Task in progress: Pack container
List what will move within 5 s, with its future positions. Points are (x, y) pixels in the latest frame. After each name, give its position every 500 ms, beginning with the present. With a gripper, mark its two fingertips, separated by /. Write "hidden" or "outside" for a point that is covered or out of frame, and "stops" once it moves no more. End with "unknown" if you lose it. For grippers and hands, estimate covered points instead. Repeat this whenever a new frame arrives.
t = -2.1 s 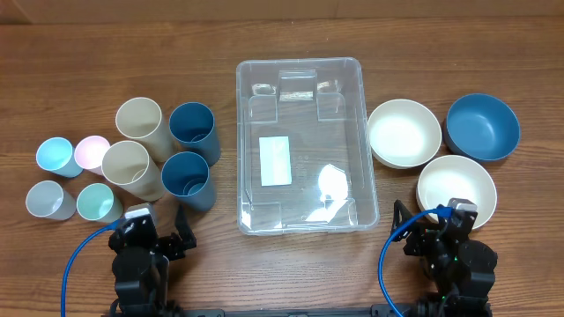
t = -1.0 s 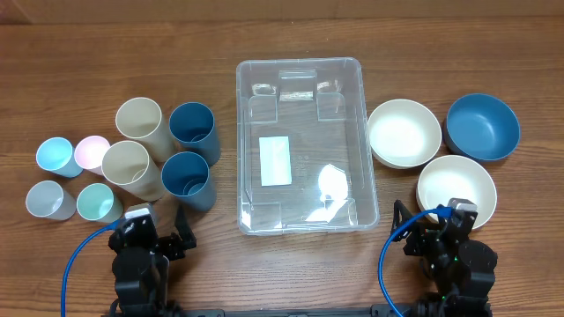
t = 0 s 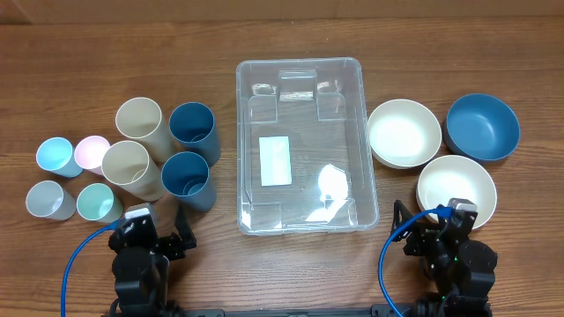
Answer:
cream bowl: (456, 193) (456, 193) (456, 193) (456, 193) (456, 193) (456, 193) (460, 191) (464, 169) (388, 118) (291, 111) (290, 141)
robot's left gripper: (132, 224)/(177, 211) (132, 224)/(177, 211) (136, 219)/(181, 208) (114, 180)/(171, 173) (90, 135)/(149, 125) (96, 142)/(154, 136) stops
robot's right gripper: (396, 203)/(437, 208) (396, 203)/(437, 208) (382, 200)/(413, 201) (419, 152)/(458, 167) (491, 149)/(523, 188) (470, 195)/(490, 231) (469, 221)/(472, 226) (487, 219)/(487, 219) (394, 109)/(394, 109) (325, 102)/(325, 102) (323, 91)/(340, 91)

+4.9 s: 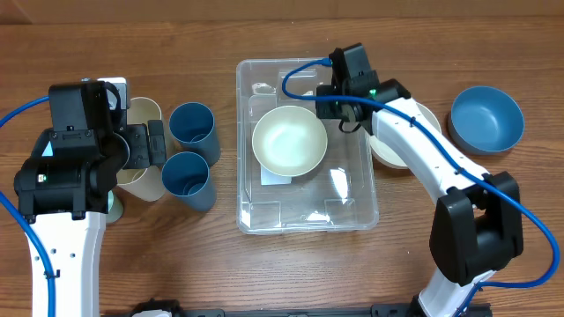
cream bowl: (290, 141) (290, 141) (289, 138) (287, 133) (285, 124) stops
blue bowl: (486, 120) (486, 120) (486, 120) (486, 120) (486, 120) (486, 120) (487, 118) (454, 92) (355, 73) (284, 108) (284, 117)
robot's right gripper: (321, 101)/(334, 101) (336, 110)/(348, 110) (292, 186)/(300, 184) (281, 168)/(293, 166) (292, 119)/(316, 113) (507, 105)/(528, 130) (497, 141)/(505, 155) (505, 141)/(506, 141) (354, 95)/(354, 95) (310, 105)/(321, 106) (400, 67)/(430, 77)

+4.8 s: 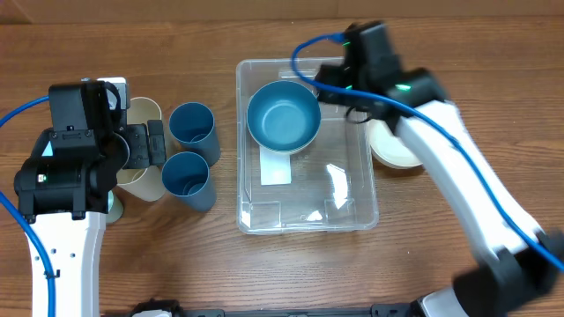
cream bowl: (405, 134) (406, 134) (407, 134) (379, 118) (290, 88) (288, 97) (286, 107) (284, 114) stops
robot's left gripper: (95, 142)/(153, 136) (95, 142)/(153, 136) (95, 142)/(153, 136) (95, 142)/(153, 136) (95, 142)/(153, 136) (95, 142)/(153, 136) (95, 142)/(153, 136) (96, 141)/(154, 135) (86, 170)/(138, 149) (17, 239)/(39, 190) (21, 246)/(41, 207)
robot's right gripper: (320, 81)/(345, 84) (444, 116)/(469, 133) (431, 154)/(432, 156) (458, 113)/(458, 114) (328, 93)/(328, 93) (305, 107)/(326, 108) (452, 59)/(496, 83) (538, 92)/outside stops

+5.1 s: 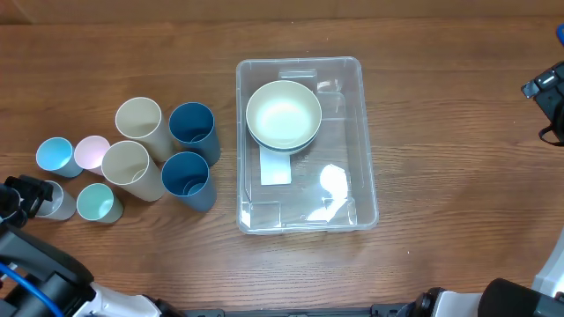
small grey cup: (50, 201) (48, 204) (34, 200) (177, 112) (321, 143) (330, 155) (338, 163) stops
small light blue cup: (59, 158) (59, 158) (59, 158) hidden (59, 158) (59, 158) (59, 158) (59, 158) (59, 158) (50, 159) (35, 161)
robot's left gripper: (19, 248)/(39, 210) (32, 235)/(35, 228) (21, 227)/(21, 227) (167, 108)/(167, 108) (313, 135)/(313, 135) (322, 144)/(326, 148) (320, 120)/(329, 126) (129, 52)/(163, 47) (4, 164)/(24, 139) (35, 185)/(52, 164) (52, 188)/(53, 188)

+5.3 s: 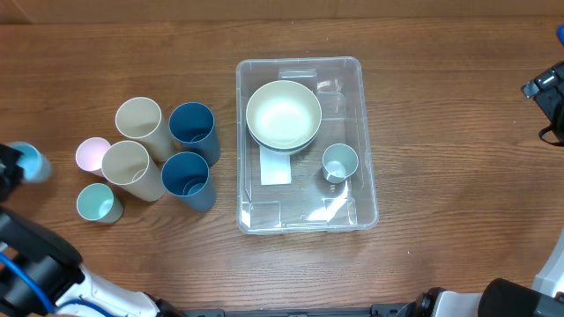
small light blue cup: (26, 163) (215, 130) (334, 128) (341, 156) (340, 161) stops
small pink cup: (96, 156) (96, 156) (96, 156) (96, 156) (96, 156) (96, 156) (76, 138) (25, 93) (251, 89) (339, 149) (341, 159)
robot's left gripper: (12, 186)/(12, 186) (181, 56)/(181, 56) (338, 125)/(338, 125) (318, 137)/(328, 147) (90, 85)/(137, 72) (43, 178)/(66, 155) (81, 181)/(89, 173) (8, 117)/(8, 117) (259, 85)/(260, 85) (325, 136)/(329, 139) (219, 78)/(251, 85)

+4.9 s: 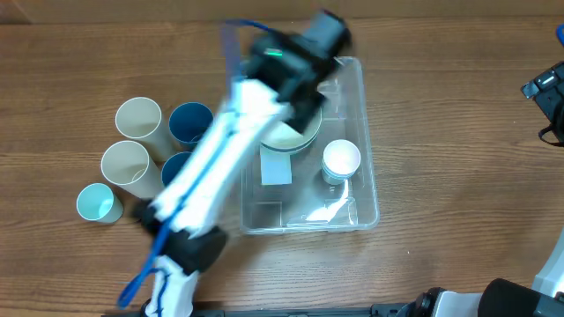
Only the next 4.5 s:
small mint green cup: (100, 203) (100, 203) (101, 203) (105, 203) (171, 167) (308, 118) (340, 148) (342, 158) stops
tall beige cup: (145, 129) (145, 129) (145, 129) (145, 129) (145, 129) (145, 129) (145, 129) (145, 129) (145, 129) (130, 119)
robot's left gripper: (276, 102)/(300, 116) (7, 179)/(33, 154) (72, 235)/(86, 210) (92, 227)/(92, 226) (5, 129)/(6, 129) (299, 105)/(299, 105) (317, 114)/(335, 133) (117, 83)/(163, 79) (100, 136)/(127, 124) (107, 132)/(107, 132)

